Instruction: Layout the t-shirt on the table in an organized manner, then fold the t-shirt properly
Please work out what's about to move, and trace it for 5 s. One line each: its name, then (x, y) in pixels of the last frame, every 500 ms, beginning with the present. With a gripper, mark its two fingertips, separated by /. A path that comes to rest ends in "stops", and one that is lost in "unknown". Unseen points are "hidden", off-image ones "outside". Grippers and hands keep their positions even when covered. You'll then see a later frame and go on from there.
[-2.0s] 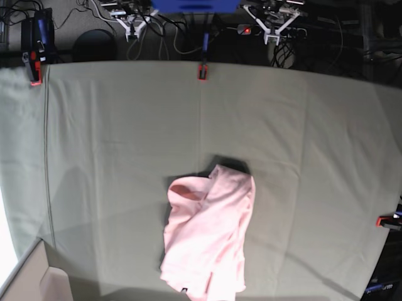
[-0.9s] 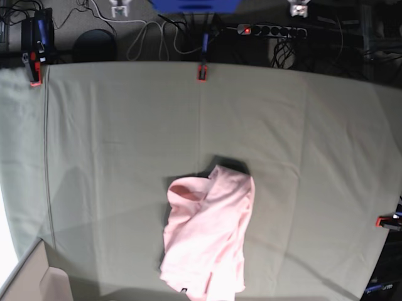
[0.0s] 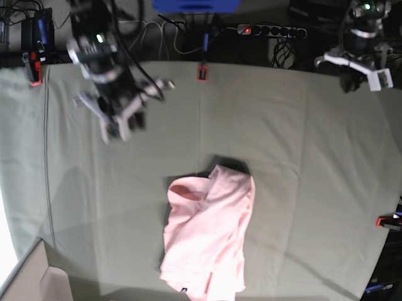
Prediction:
pink t-shirt: (208, 231) (208, 231) (208, 231) (202, 227) (187, 196) (184, 189) (184, 189) (184, 189) (184, 190) (171, 194) (150, 187)
robot's left gripper: (349, 88)/(345, 89) (353, 109)/(331, 115) (355, 113)/(334, 119) (335, 155)/(312, 160) (277, 173)/(253, 174) (336, 144)/(315, 149) (356, 128)/(336, 134) (355, 123)/(334, 128) (355, 123)/(334, 129) (351, 134)/(331, 141) (306, 175)/(282, 179)
robot's right gripper: (139, 124)/(133, 125) (175, 178)/(151, 182) (173, 192)/(153, 195) (163, 167)/(162, 167) (120, 111)/(119, 111) (121, 111)/(97, 109) (157, 212)/(132, 212) (156, 206)/(134, 206) (149, 205)/(148, 205) (98, 230)/(97, 230) (17, 161)/(16, 160)

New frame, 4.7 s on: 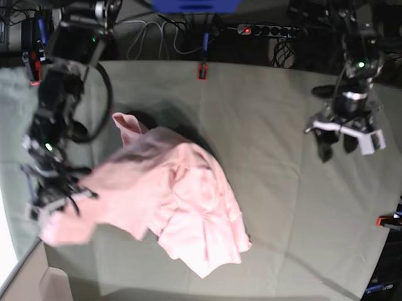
pink t-shirt: (162, 196) (142, 181) (134, 176) (134, 176) (134, 176) (129, 177) (116, 186) (111, 195) (124, 189) stops
robot's left gripper: (343, 151)/(322, 158) (284, 175)/(261, 177) (258, 212)/(235, 216) (223, 202)/(203, 207) (211, 205)/(210, 206) (197, 243)/(196, 244) (132, 280)/(131, 280) outside (258, 274)/(258, 275) (301, 198)/(278, 211) (365, 135)/(347, 151)
robot's right gripper: (60, 205)/(60, 205) (27, 123)/(26, 122) (52, 111)/(40, 105) (50, 107)/(38, 101) (52, 103)/(40, 97) (43, 109)/(31, 103) (41, 114)/(29, 108) (41, 107)/(29, 101) (43, 108)/(31, 102) (88, 137)/(66, 135) (171, 165)/(146, 168)

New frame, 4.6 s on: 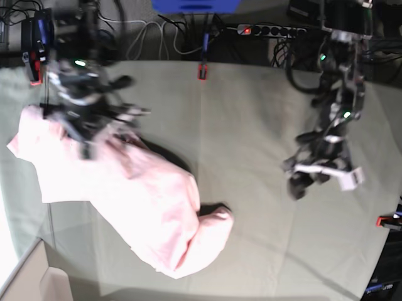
pink t-shirt: (124, 189) (126, 187) (127, 184) (129, 182) (125, 180) (122, 178) (121, 177) (121, 177) (135, 168) (152, 156) (152, 156)
robot's left gripper: (318, 183)/(295, 196) (373, 130)/(354, 146) (377, 123)/(360, 140) (365, 159)/(344, 175) (361, 172)/(340, 187) (364, 162)/(343, 178) (368, 154)/(349, 170) (368, 150)/(348, 166) (368, 152)/(348, 168) (360, 134)/(340, 149) (304, 120)/(282, 132)
robot's right gripper: (121, 147)/(95, 147) (172, 169)/(148, 172) (151, 168)/(147, 168) (118, 169)/(113, 170) (76, 193)/(72, 193) (116, 182)/(93, 183) (177, 154)/(155, 157) (187, 154)/(171, 156) (256, 157)/(254, 158) (267, 151)/(245, 169) (200, 164)/(175, 177)

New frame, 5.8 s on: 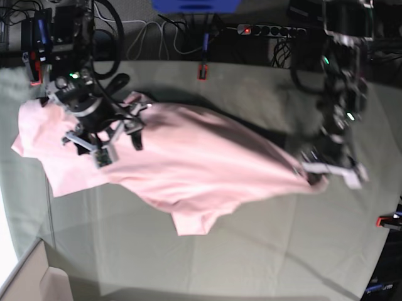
pink t-shirt: (160, 160) (198, 174) (200, 172) (223, 179) (236, 189) (235, 194) (234, 193) (234, 192) (244, 190) (260, 184) (263, 187)
robot's left gripper: (319, 188)/(317, 189) (366, 239)/(364, 241) (374, 192)/(364, 202) (357, 156)/(347, 165) (364, 147)/(354, 157) (313, 144)/(301, 150) (226, 149)/(212, 151) (223, 148)/(222, 148) (313, 147)/(313, 148) (381, 124)/(381, 124) outside
robot's right gripper: (136, 147)/(111, 156) (134, 133)/(110, 142) (141, 111)/(118, 119) (124, 134)/(123, 134) (112, 217)/(110, 217) (115, 235)/(110, 236) (119, 198)/(98, 204) (111, 180)/(90, 186) (119, 188)/(99, 193) (132, 203)/(113, 206) (109, 212)/(108, 212)

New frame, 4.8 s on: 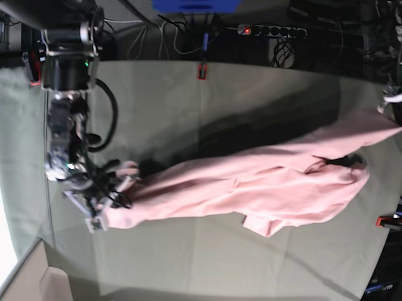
pink t-shirt: (270, 179) (255, 204) (257, 256) (243, 266) (222, 261) (215, 233) (213, 201) (212, 198) (211, 195) (217, 188) (237, 169)
robot's left gripper: (401, 121)/(401, 121) outside outside outside outside (396, 154)/(396, 154) (400, 123)/(397, 130) (360, 139)/(354, 150) (326, 145)/(326, 145) (325, 167)/(325, 167) (321, 239)/(321, 239)
robot's right gripper: (117, 201)/(116, 201) (101, 254)/(100, 254) outside outside (71, 274)/(70, 275) (92, 174)/(91, 174) (90, 161)/(74, 169) (85, 183)/(65, 188) (95, 196)/(94, 196) (150, 152)/(149, 152) (222, 113)/(221, 114)

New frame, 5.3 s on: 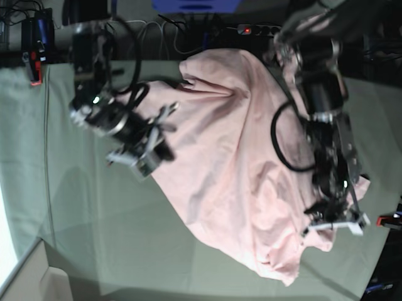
pink t-shirt: (240, 161) (240, 162) (242, 163) (244, 163) (244, 163) (244, 163) (246, 164) (253, 166) (268, 164) (276, 162) (276, 162)
robot's left gripper: (324, 226)/(324, 226) (248, 162)/(248, 162) (258, 137)/(258, 137) (353, 154)/(353, 154) (352, 145)/(352, 145) (358, 134)/(358, 134) (222, 142)/(222, 142) (249, 132)/(249, 132) (356, 130)/(356, 130) (382, 138)/(382, 138) (394, 108)/(394, 108)
robot's right gripper: (170, 158)/(169, 158) (144, 161)/(143, 161) (147, 162)/(146, 163) (159, 166)/(157, 167) (173, 169)/(156, 178) (164, 173)/(164, 174) (159, 180)/(159, 180) (152, 174)/(151, 174) (207, 96)/(207, 97) (227, 84)/(212, 108) (243, 169)/(226, 188)

